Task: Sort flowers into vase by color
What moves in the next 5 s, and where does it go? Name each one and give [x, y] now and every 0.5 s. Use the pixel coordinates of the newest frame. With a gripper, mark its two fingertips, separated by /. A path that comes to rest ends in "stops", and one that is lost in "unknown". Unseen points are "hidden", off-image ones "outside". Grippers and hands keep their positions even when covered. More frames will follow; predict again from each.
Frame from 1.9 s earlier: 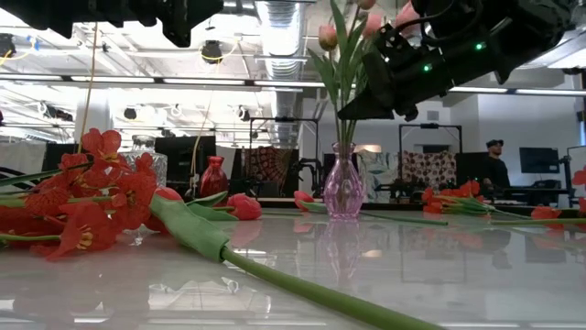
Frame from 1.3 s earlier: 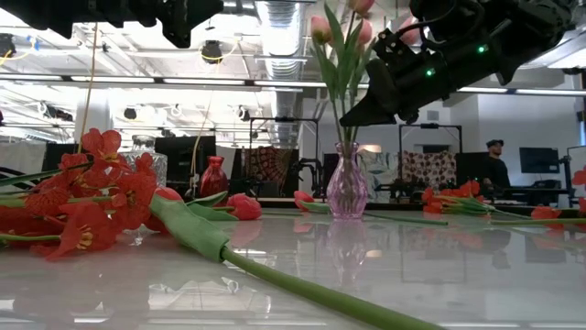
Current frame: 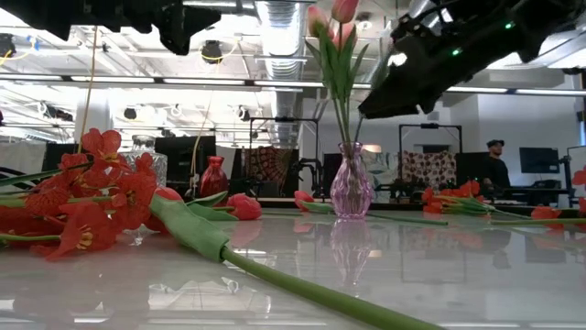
red tulip: [560, 221] [560, 221] [560, 221] [560, 221] [560, 221] [560, 221] [558, 212] [545, 167] [525, 109] [514, 86] [510, 89]
robot's left gripper: [220, 15]/outside [209, 54]/[194, 32] [192, 42]/[173, 17] [182, 24]/outside [195, 39]/[164, 6] [192, 32]/outside [191, 35]/[157, 1] outside outside outside/[359, 8] [393, 66]/[383, 107]
robot's right gripper: [358, 110]/[365, 116] [401, 102]/[399, 118] [463, 88]/[458, 115] outside outside outside outside outside [512, 86]/[512, 88] [439, 92]/[440, 94] [428, 77]/[428, 79]

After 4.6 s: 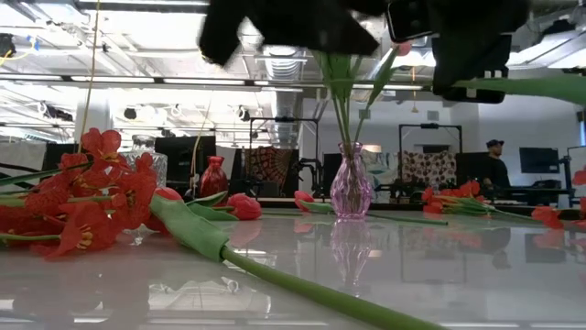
red tulip: [513, 86] [509, 89] [511, 85] [513, 86] [502, 129] hidden hidden hidden hidden hidden hidden
robot's left gripper: [383, 7]/[374, 43] [392, 68]/[382, 107] [383, 88]/[379, 101] [385, 97]/[385, 98] [376, 109]/[376, 109] [350, 88]/[350, 88] [227, 19]/[227, 19] outside outside outside outside
robot's right gripper: [440, 88]/[440, 90] [421, 81]/[422, 83] [416, 82]/[416, 84] [418, 80]/[418, 84] [423, 58]/[425, 92] [447, 54]/[433, 104] [382, 15]/[365, 59] outside outside outside outside

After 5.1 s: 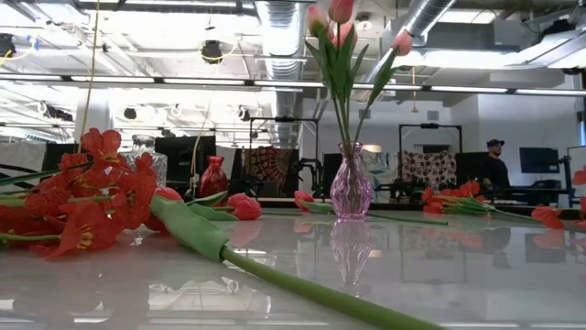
red tulip: hidden [170, 32] [182, 40] [197, 48] [200, 46] [189, 32] [167, 21] [156, 27] [153, 32] [150, 38] [148, 43]
robot's left gripper: outside outside outside [244, 1]/outside outside outside outside outside [165, 20]/[165, 20] [160, 37]/[160, 36] [160, 35]/[160, 35]
robot's right gripper: outside outside outside outside outside outside/[316, 6] [379, 21]/[377, 50] [376, 0]/[376, 31] outside/[386, 30] [363, 27]/[367, 49] [333, 67]/[341, 78]

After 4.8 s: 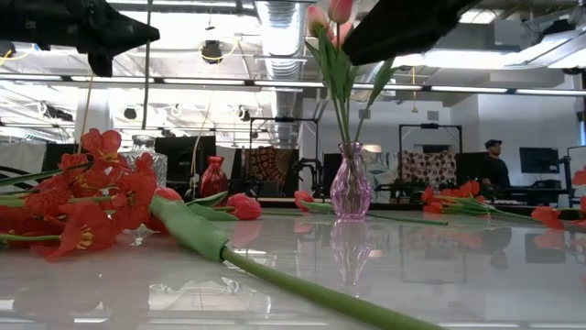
red tulip: [148, 41] [148, 45] [148, 46] [151, 49] [161, 53] [166, 56] [166, 57] [170, 64] [174, 72] stops
robot's left gripper: [160, 35]/[160, 35] [160, 39]/[160, 39] [160, 40]/[160, 40] [160, 47]/[160, 47] [168, 69]/[168, 69] [170, 75]/[170, 75] [168, 80]/[168, 80] [168, 82]/[167, 77] [160, 62]/[154, 53] [133, 58]/[124, 44] [115, 73]/[100, 58]
robot's right gripper: [344, 50]/[352, 62] [329, 74]/[337, 85] [328, 73]/[336, 83] [326, 69]/[334, 81] stops

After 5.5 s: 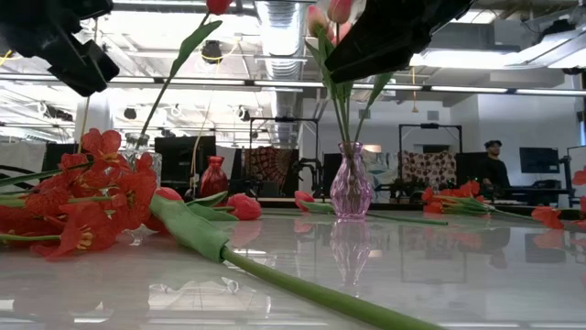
red tulip: [188, 208] [188, 208] [188, 208] [188, 208] [188, 208] [188, 208] [188, 208] [186, 208] [202, 166] [162, 57] [86, 25]
robot's left gripper: [101, 88]/[83, 73] [58, 108]/[37, 92] [73, 156]/[55, 153] [85, 193]/[68, 197] [93, 195]/[79, 199] [86, 212]/[72, 216] [80, 221]/[69, 225] [72, 222]/[71, 222] [98, 177]/[98, 177] [118, 92]/[118, 92] outside
robot's right gripper: [326, 67]/[333, 81] [326, 67]/[333, 80] [327, 68]/[333, 81] [327, 68]/[334, 81] [327, 68]/[334, 81] [327, 68]/[334, 81] [327, 68]/[334, 82] [327, 68]/[334, 81] [327, 68]/[334, 81] [327, 68]/[334, 81] [315, 48]/[323, 66]

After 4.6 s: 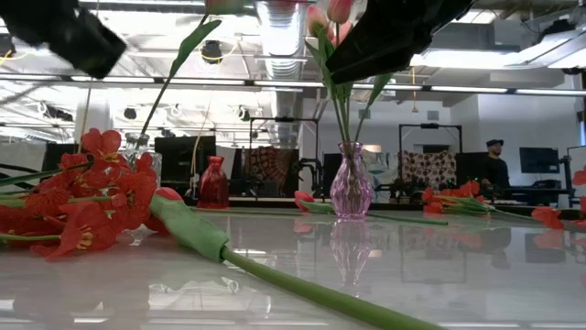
red tulip: [151, 32] [70, 23] [71, 26] [151, 29] [173, 31] [179, 36] [205, 54] [213, 66] [213, 64] [205, 62] [195, 59]
robot's left gripper: [113, 63]/[113, 63] outside outside outside outside outside [251, 30]/[243, 15] [248, 40]/[238, 27] [245, 39]/[237, 27] [241, 35]/[240, 35] [242, 39]/[242, 39]
robot's right gripper: [327, 68]/[334, 81] [295, 19]/[305, 43] outside outside outside outside outside outside outside outside outside/[224, 16]

